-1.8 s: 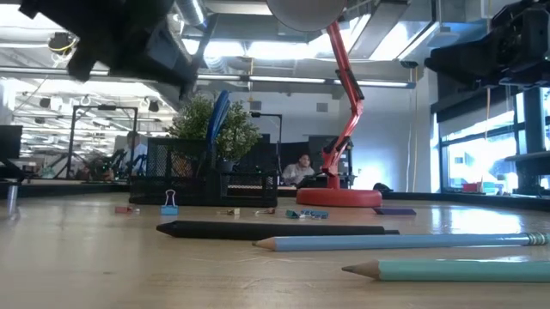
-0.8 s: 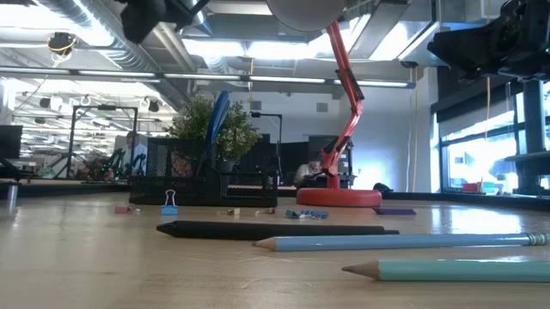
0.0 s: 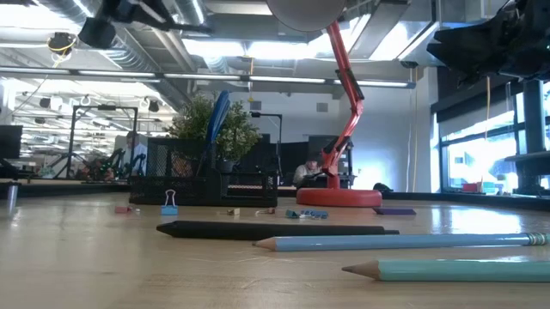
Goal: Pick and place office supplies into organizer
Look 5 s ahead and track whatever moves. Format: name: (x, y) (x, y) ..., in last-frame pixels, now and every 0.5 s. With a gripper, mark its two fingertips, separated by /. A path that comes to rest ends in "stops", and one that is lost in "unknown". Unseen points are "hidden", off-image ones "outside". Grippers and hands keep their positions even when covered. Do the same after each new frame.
black pen: (176, 26) (168, 61) (166, 86) (165, 109) (167, 126) (167, 143) (165, 161) stops
robot's left gripper: (172, 25)/(169, 31) (163, 58)/(159, 63) (159, 79)/(154, 82) (163, 97)/(157, 100) (164, 110)/(157, 112) (166, 110)/(155, 113) (167, 86)/(157, 92) (185, 74)/(182, 74) (277, 89)/(273, 92) (323, 122)/(318, 125) (344, 169)/(344, 173)
robot's right gripper: (434, 37)/(428, 48) (433, 41)/(427, 52) (433, 42)/(426, 53) (433, 43)/(426, 54) (432, 43)/(426, 54) (433, 43)/(426, 54) (433, 43)/(426, 54) (434, 38)/(427, 49) (432, 44)/(426, 55) (430, 63)/(424, 75) (430, 61)/(424, 75)

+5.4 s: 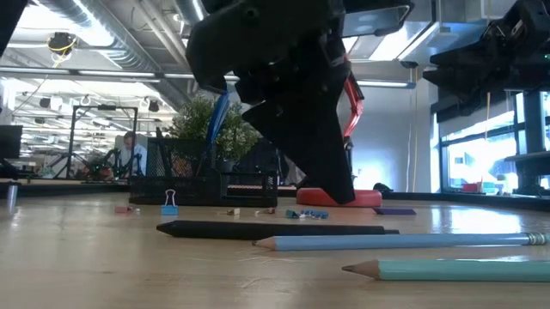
black pen: (277, 230) (277, 230) (258, 231) (264, 230) (273, 227) (280, 100) (207, 12) (198, 47) (192, 79) (179, 102) (176, 119)
robot's left gripper: (342, 188)/(344, 197) (341, 196)/(345, 205) (338, 240)/(342, 252) (326, 250)/(328, 258) (328, 250)/(328, 254) (363, 95)/(364, 94) outside (227, 19)/(228, 18) (207, 54)/(208, 53) (189, 81)/(190, 81) (190, 92)/(191, 92)

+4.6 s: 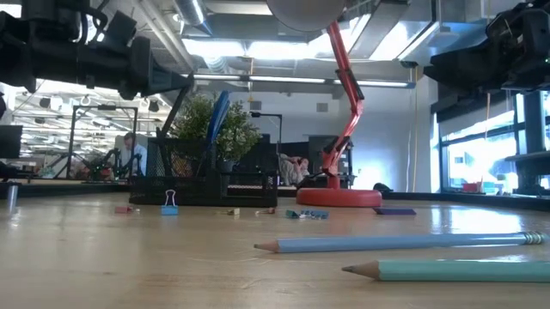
black pen: (176, 106) (176, 123) (175, 142) (175, 154) (176, 163) stops
robot's left gripper: (188, 83)/(189, 82) (190, 98)/(191, 97) (195, 116)/(196, 116) (197, 126)/(198, 126) (196, 126)/(198, 125) (197, 108)/(198, 107) (219, 49)/(218, 47) (279, 15)/(279, 9) (367, 4)/outside (419, 36)/(430, 21) (404, 145)/(418, 138)
robot's right gripper: (431, 62)/(424, 71) (431, 62)/(424, 71) (431, 61)/(424, 70) (431, 61)/(424, 69) (431, 61)/(424, 70) (431, 61)/(424, 70) (431, 61)/(424, 70) (431, 61)/(424, 70) (430, 75)/(424, 85) stops

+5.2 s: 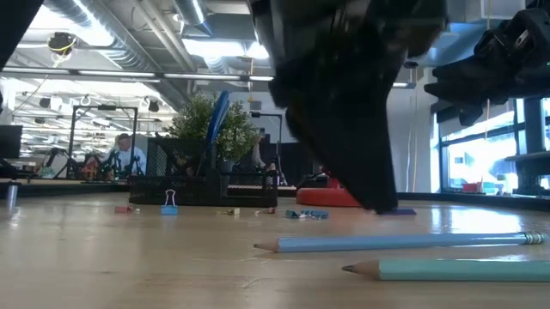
light blue pencil: (401, 242) (401, 242) (399, 239) (399, 238) (387, 236) (324, 225) (250, 214) (255, 215) (268, 217) (282, 218) (271, 217)
robot's left gripper: (369, 205)/(381, 206) (325, 254)/(334, 262) (311, 279)/(314, 284) (302, 280)/(302, 280) (299, 274)/(299, 275) (241, 247)/(241, 247) (195, 232)/(194, 233) (198, 236)/(197, 237) (203, 235)/(203, 236) (211, 230)/(210, 230) (210, 236)/(210, 236)
robot's right gripper: (433, 75)/(426, 88) (433, 75)/(426, 88) (433, 75)/(426, 88) (434, 75)/(426, 88) (438, 58)/(428, 71) (414, 75)/(406, 87) (410, 75)/(402, 87) (402, 76)/(393, 85) (386, 89)/(379, 95) (385, 86)/(378, 92) (380, 83)/(374, 90)

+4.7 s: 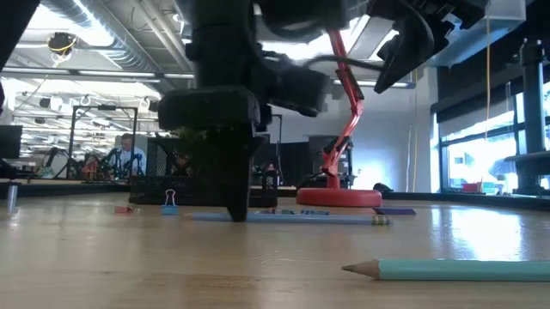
light blue pencil: (287, 219) (260, 215) (244, 213) (247, 213) (252, 214) (258, 214) stops
robot's left gripper: (230, 235)/(230, 235) (189, 230)/(189, 231) (185, 232)/(184, 233) (187, 238)/(186, 239) (197, 240)/(196, 241) (194, 236)/(193, 237) (202, 233)/(200, 234) (205, 224)/(203, 225) (198, 200)/(187, 200) (136, 174)/(120, 173) (110, 194)/(100, 196)
robot's right gripper: (385, 86)/(377, 92) (373, 77)/(368, 85) (363, 69)/(359, 78) (354, 61)/(351, 71) (355, 63)/(351, 71) (352, 59)/(347, 68) (353, 124)/(345, 128) (345, 106)/(338, 114) (346, 113)/(341, 120) (340, 110)/(336, 118) (349, 164)/(344, 168)

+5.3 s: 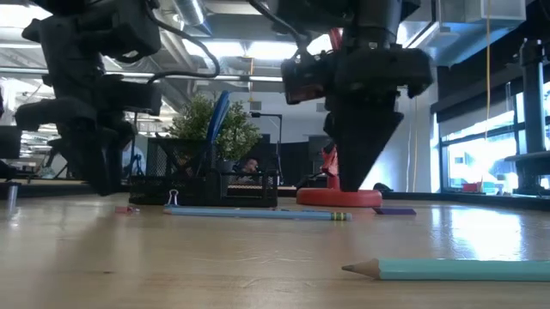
light blue pencil: (258, 214) (258, 214) (258, 214) (258, 214) (258, 214) (258, 214) (258, 214) (262, 204) (281, 159) (297, 127) (305, 118)
robot's left gripper: (117, 192)/(108, 195) (124, 190)/(116, 193) (122, 190)/(114, 193) (120, 191)/(112, 194) (120, 191)/(112, 194) (120, 191)/(112, 194) (120, 191)/(112, 194) (120, 191)/(112, 194) (119, 191)/(107, 195) (104, 192)/(76, 196) (149, 117)/(134, 127)
robot's right gripper: (349, 191)/(344, 191) (338, 206)/(333, 204) (347, 219)/(342, 215) (341, 224)/(336, 219) (347, 232)/(342, 226) (346, 232)/(344, 229) (345, 231)/(344, 231) (344, 221)/(344, 221) (356, 171)/(356, 171) (385, 106)/(384, 106) (365, 109)/(365, 109)

